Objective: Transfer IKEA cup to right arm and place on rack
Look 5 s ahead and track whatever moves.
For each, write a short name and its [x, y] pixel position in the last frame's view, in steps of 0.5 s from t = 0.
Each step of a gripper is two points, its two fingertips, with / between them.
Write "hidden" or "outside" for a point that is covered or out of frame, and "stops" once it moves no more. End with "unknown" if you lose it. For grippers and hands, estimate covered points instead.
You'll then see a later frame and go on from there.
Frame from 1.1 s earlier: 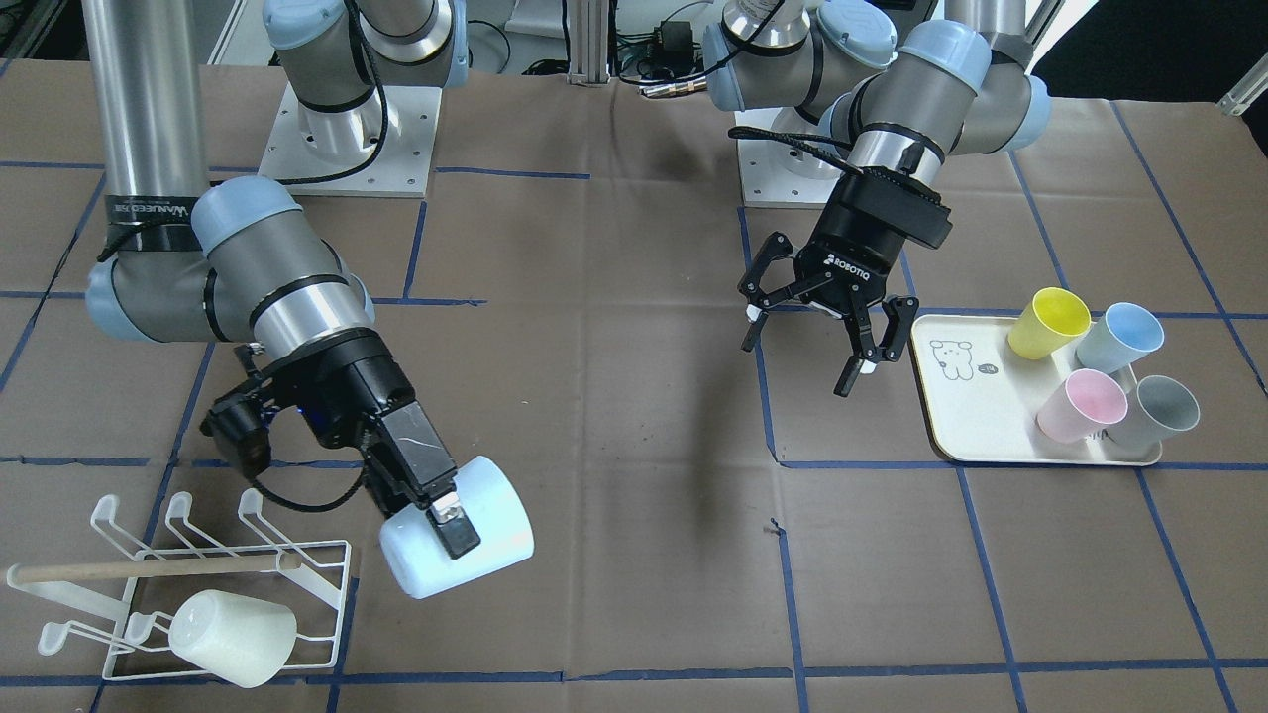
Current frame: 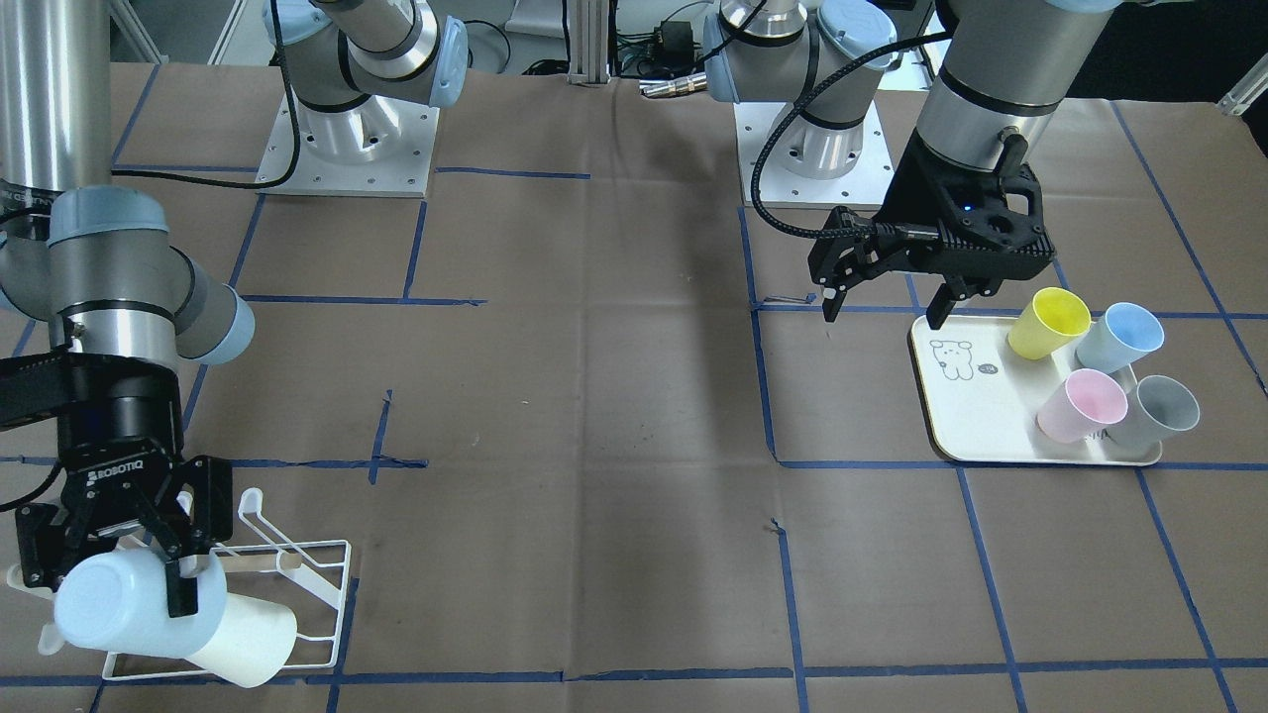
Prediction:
pale blue cup: [139, 602] [86, 607] [34, 613] [22, 622] [26, 632] [39, 640] [62, 645] [86, 650] stops
robot's left gripper: [926, 322]/[831, 315] [917, 292]/[822, 289] [903, 291]/[811, 290] stops
robot's right gripper: [175, 615]/[89, 639] [76, 608]/outside [47, 620]/outside [23, 645]/outside [47, 652]/outside [64, 654]/outside [74, 644]/outside [67, 638]/outside [48, 624]/outside [54, 543]/outside [148, 422]/[47, 439]

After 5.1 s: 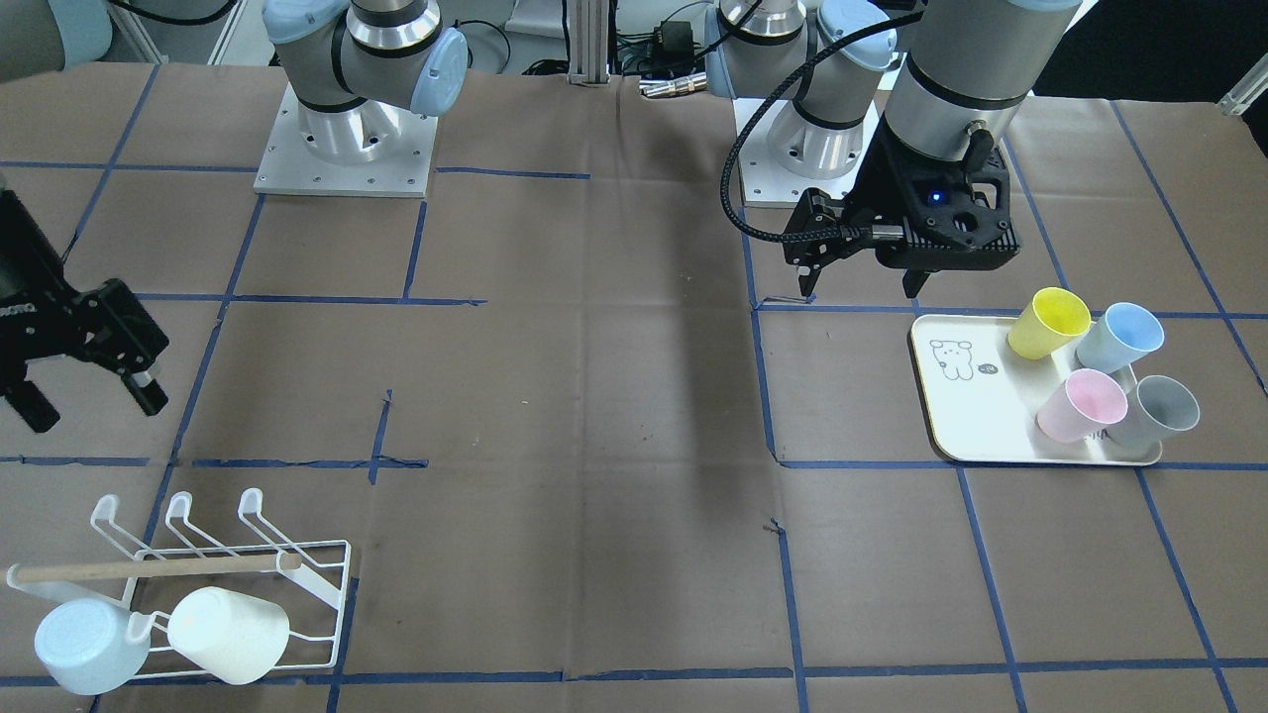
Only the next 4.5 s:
robot's right gripper: [168, 390]/[69, 407] [260, 259]/[172, 277] [349, 218]/[255, 234] [389, 230]/[294, 241] [398, 239]/[302, 248] [398, 242]/[302, 251] [398, 244]/[302, 253] [389, 244]/[292, 253] stops

